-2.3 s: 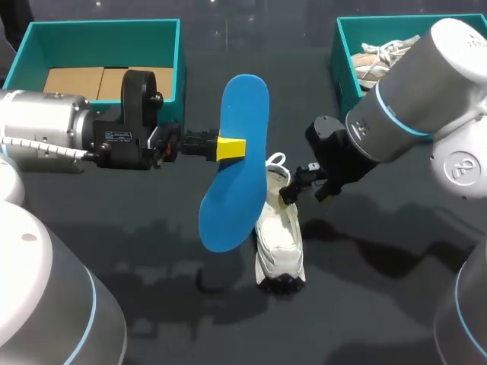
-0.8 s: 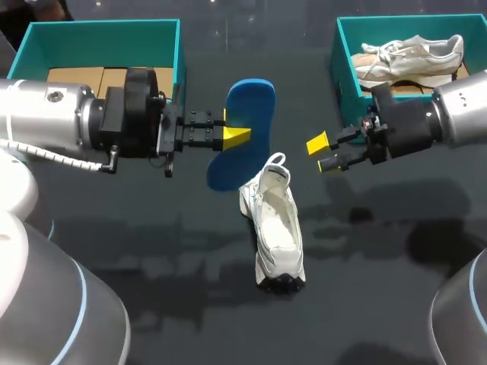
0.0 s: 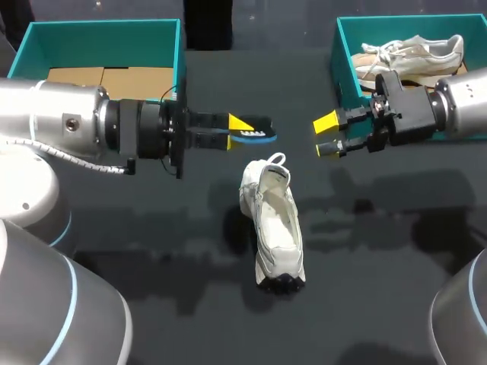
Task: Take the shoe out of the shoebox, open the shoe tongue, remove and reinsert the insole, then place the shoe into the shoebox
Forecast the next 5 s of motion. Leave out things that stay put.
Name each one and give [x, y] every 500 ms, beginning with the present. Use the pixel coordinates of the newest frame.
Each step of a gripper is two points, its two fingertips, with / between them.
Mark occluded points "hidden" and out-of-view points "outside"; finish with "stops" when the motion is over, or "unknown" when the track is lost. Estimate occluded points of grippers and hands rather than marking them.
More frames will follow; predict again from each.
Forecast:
black and blue insole: [251, 130] [255, 134] [262, 131] [267, 131] [269, 133] [270, 134] [272, 136] [275, 139] [276, 141] [277, 146] [277, 151]
robot's left gripper: [252, 132]/[252, 136] [262, 141]/[262, 144] [265, 144]/[265, 146] [273, 141]/[273, 144] [275, 148]/[275, 150] [278, 149]/[278, 150] [282, 149]/[281, 151] [286, 152]/[286, 154] [278, 140]/[274, 158] [244, 110]/[230, 145] [236, 102]/[220, 137]
robot's right gripper: [314, 130]/[316, 150] [310, 124]/[310, 146] [305, 110]/[302, 133] [296, 108]/[292, 131] [282, 107]/[285, 133] [274, 119]/[275, 130] [271, 125]/[272, 133] [272, 130]/[272, 132] [274, 135]/[274, 137] [273, 146]/[273, 147] [272, 146]/[272, 148]

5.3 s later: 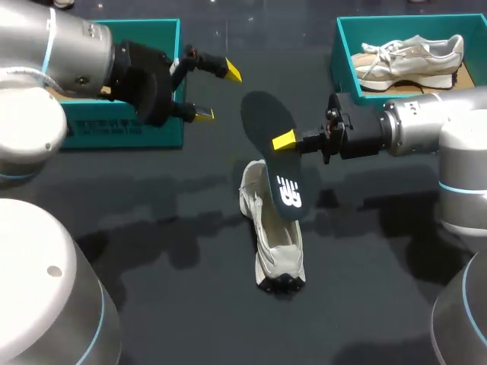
robot's left gripper: [237, 80]/[213, 114] [246, 54]/[211, 81] [277, 50]/[231, 67] [317, 68]/[268, 78] [324, 65]/[275, 70] [311, 63]/[264, 78] [293, 69]/[250, 94] [276, 75]/[238, 106] [259, 82]/[231, 114] [250, 84]/[234, 118] [231, 101]/[221, 137]

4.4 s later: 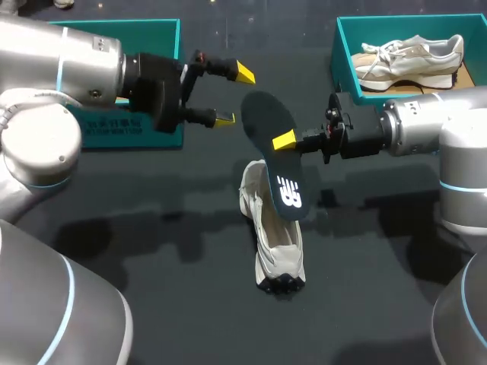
black and blue insole: [277, 154] [277, 154] [276, 154] [271, 152] [265, 153] [260, 153] [257, 153] [257, 152] [252, 155] [237, 163] [224, 171]
robot's left gripper: [252, 82]/[234, 117] [233, 99]/[223, 134] [232, 99]/[222, 135] [240, 107]/[234, 142] [250, 117]/[248, 139] [258, 124]/[257, 137] [262, 127]/[261, 134] [263, 129]/[262, 131] [262, 130]/[262, 132] [244, 139]/[244, 140] [231, 151]/[231, 153]
robot's right gripper: [272, 146]/[272, 147] [272, 146]/[272, 147] [273, 144]/[273, 146] [267, 142]/[267, 144] [261, 144]/[260, 145] [256, 142]/[256, 144] [254, 143]/[254, 145] [253, 142]/[253, 144] [260, 142]/[260, 156] [292, 141]/[288, 167] [307, 150]/[306, 163]

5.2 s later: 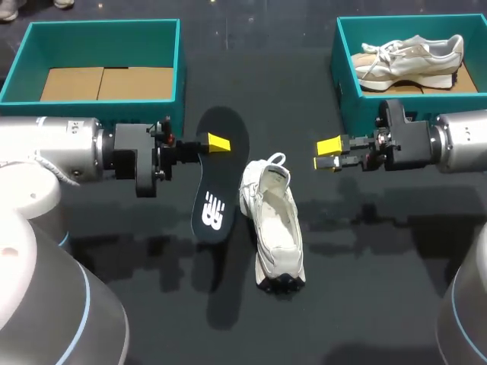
black and blue insole: [221, 173] [225, 176] [227, 186] [228, 194] [228, 208] [225, 212] [228, 221] [234, 228] [239, 230] [245, 234] [258, 233]
robot's left gripper: [229, 149]/[228, 151] [234, 150]/[234, 153] [239, 159]/[238, 161] [243, 165]/[242, 168] [239, 182]/[238, 184] [237, 187]/[236, 190] [237, 198]/[236, 201] [240, 214]/[239, 217] [245, 218]/[244, 221] [251, 225]/[250, 228] [270, 227]/[270, 230]
robot's right gripper: [316, 150]/[313, 163] [320, 159]/[317, 163] [343, 174]/[338, 171] [347, 189]/[341, 178] [369, 205]/[362, 185] [371, 210]/[366, 189] [362, 226]/[359, 198] [358, 237]/[358, 206] [356, 244]/[356, 209] [341, 248]/[343, 210] [339, 250]/[342, 213]

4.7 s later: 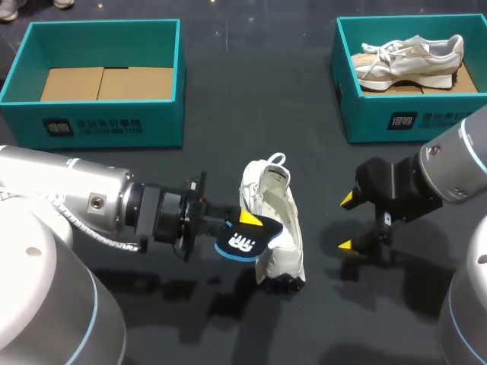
black and blue insole: [250, 235] [263, 232] [270, 235] [275, 235] [276, 234] [277, 233] [282, 229] [288, 223] [289, 221] stops
robot's left gripper: [259, 227]/[259, 231] [273, 227]/[273, 230] [280, 233]/[280, 236] [284, 231]/[284, 234] [284, 233]/[284, 236] [286, 234]/[286, 237] [289, 229]/[289, 232] [297, 224]/[297, 227] [302, 223]/[303, 226] [300, 222]/[300, 225] [296, 224]/[297, 227]
robot's right gripper: [342, 249]/[344, 212] [339, 251]/[341, 213] [327, 250]/[330, 212] [315, 255]/[317, 218] [310, 259]/[312, 222] stops

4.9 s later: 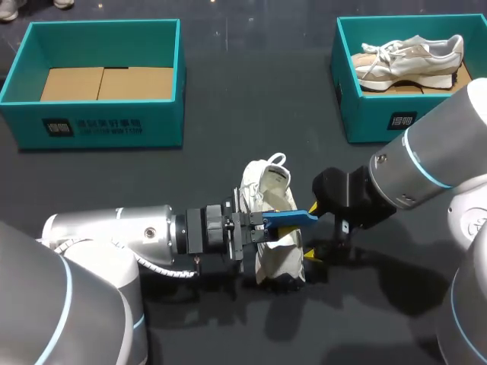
black and blue insole: [288, 219] [283, 221] [280, 223] [279, 224] [278, 224] [274, 227] [272, 227] [274, 226] [276, 226] stops
robot's left gripper: [297, 224]/[298, 227] [291, 224]/[291, 227] [289, 226]/[289, 229] [289, 227]/[289, 230] [288, 227]/[288, 230] [284, 228]/[284, 231] [281, 229]/[281, 232] [281, 227]/[281, 229] [283, 225]/[283, 230] [284, 222]/[284, 230] [287, 224]/[287, 231]

